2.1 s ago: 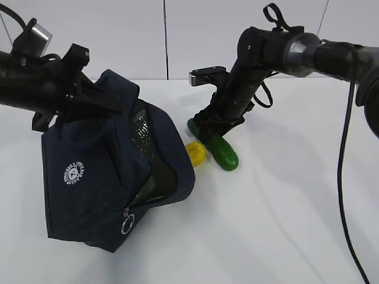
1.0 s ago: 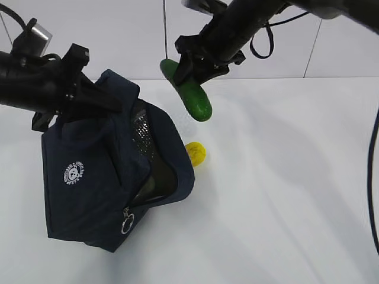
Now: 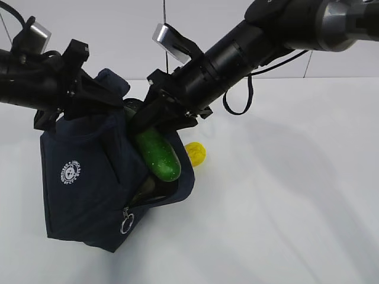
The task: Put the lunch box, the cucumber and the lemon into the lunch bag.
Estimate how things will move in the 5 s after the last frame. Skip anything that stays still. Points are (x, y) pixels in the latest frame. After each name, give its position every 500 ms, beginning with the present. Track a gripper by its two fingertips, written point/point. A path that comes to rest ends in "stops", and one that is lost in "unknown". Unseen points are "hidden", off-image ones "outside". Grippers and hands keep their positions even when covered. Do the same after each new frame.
green cucumber: (150, 144) (141, 150) (138, 154) (145, 157) (152, 159) (150, 158) (149, 157) (141, 156) (138, 156) stops
robot's left gripper: (123, 106)/(123, 106) (123, 106)/(124, 106) (124, 106)/(124, 106) (124, 106)/(124, 106) (124, 106)/(124, 106) (124, 106)/(124, 106) (111, 114)/(111, 114) (84, 116)/(84, 116) stops
robot's right gripper: (131, 131)/(145, 136) (124, 136)/(137, 141) (114, 130)/(129, 136) (119, 138)/(134, 141) (148, 108)/(162, 106) (201, 119)/(211, 109) (204, 125)/(210, 111) (201, 137)/(200, 121) (194, 157)/(190, 141) (199, 164)/(192, 147) (196, 165)/(188, 143)

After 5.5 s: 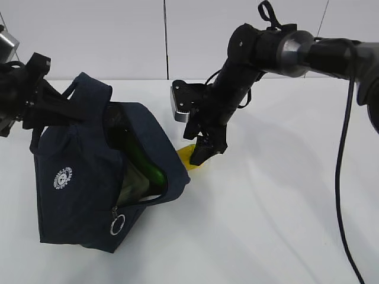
yellow lemon: (191, 156) (191, 156) (191, 156) (191, 156) (191, 156) (172, 117) (153, 77) (140, 87) (130, 111) (120, 127) (114, 140)
robot's left gripper: (83, 119)/(84, 119) (83, 119)/(84, 119) (83, 119)/(84, 119) (83, 119)/(83, 119) (83, 119)/(83, 119) (83, 119)/(83, 119) (86, 117)/(86, 117) (90, 111)/(90, 111) stops
robot's right gripper: (193, 165)/(185, 143) (190, 170)/(182, 148) (190, 170)/(182, 149) (188, 170)/(183, 154) (187, 169)/(183, 155) (184, 126)/(185, 113) (149, 82)/(159, 77) (139, 88)/(153, 92) (115, 115)/(131, 116) (106, 125)/(120, 127) (104, 128)/(122, 128)

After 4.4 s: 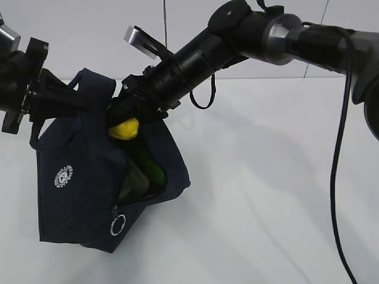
navy lunch bag: (104, 164) (104, 164) (104, 164) (104, 164) (104, 164) (104, 164) (104, 164) (104, 164) (104, 164) (105, 163) (119, 162)
green cucumber: (140, 156) (140, 156) (140, 156) (140, 156) (140, 156) (140, 156) (140, 156) (140, 156) (141, 157) (142, 158) (150, 153)
yellow lemon: (121, 125) (114, 140) hidden hidden hidden hidden hidden hidden hidden hidden hidden
robot's left gripper: (91, 109)/(91, 109) (91, 109)/(92, 109) (92, 109)/(92, 109) (92, 109)/(92, 109) (92, 109)/(92, 109) (92, 109)/(92, 108) (91, 108)/(92, 108) (91, 108)/(92, 108) (91, 108)/(91, 108) (91, 109)/(91, 108) (122, 115)/(122, 114)
robot's right gripper: (106, 125)/(121, 128) (104, 128)/(121, 128) (114, 129)/(133, 126) (127, 108)/(149, 105) (165, 111)/(183, 116) (168, 138)/(179, 143) (163, 139)/(173, 144) (160, 144)/(169, 149) (164, 146)/(165, 147) (166, 148)/(166, 148) (169, 139)/(169, 139)

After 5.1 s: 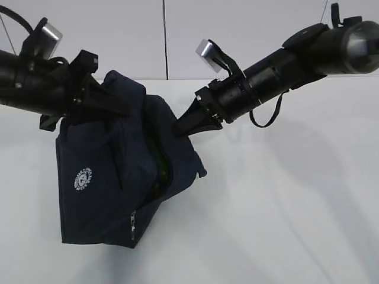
navy lunch bag: (123, 161) (165, 150) (205, 138) (217, 140) (221, 137) (220, 137) (220, 136) stops
pale green lunch box: hidden hidden (208, 141) (220, 140) (223, 141) (224, 142) (225, 144) (227, 144) stops
robot's left gripper: (128, 113)/(128, 113) (165, 104)/(165, 104) (183, 100)/(183, 100) (199, 108)/(199, 108) (193, 102)/(194, 102) (197, 104)/(197, 104) (196, 100)/(196, 99) stops
robot's right gripper: (172, 135)/(172, 135) (203, 117)/(203, 117) (229, 95)/(229, 95) (240, 98)/(240, 98) (243, 93)/(243, 93) (240, 92)/(240, 92) (237, 95)/(237, 95) (232, 99)/(241, 100) (235, 71)/(246, 72) (263, 46)/(277, 45) (288, 60)/(300, 52)

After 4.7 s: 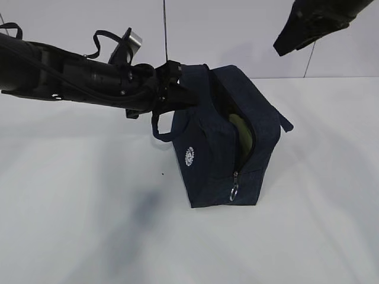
robot's right gripper: (274, 54)/(288, 49) (299, 54)/(312, 44) (332, 27)/(347, 17) (356, 89)/(373, 75) (340, 117)/(361, 106) (321, 170)/(340, 155) (318, 176)/(342, 169) (306, 210)/(329, 206) (262, 214)/(281, 204) (225, 220)/(239, 205) (217, 214)/(231, 200)

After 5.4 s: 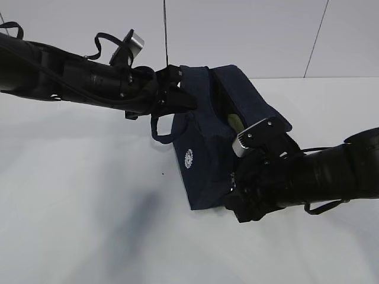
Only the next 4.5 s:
robot's right gripper: (221, 206)/(235, 193) (225, 204)/(234, 195) (227, 202)/(235, 195) (224, 202)/(232, 195) (225, 201)/(232, 195) (229, 199)/(229, 198) (227, 199)/(229, 197) (222, 207)/(233, 190) (208, 209)/(218, 191) (213, 206)/(224, 192)

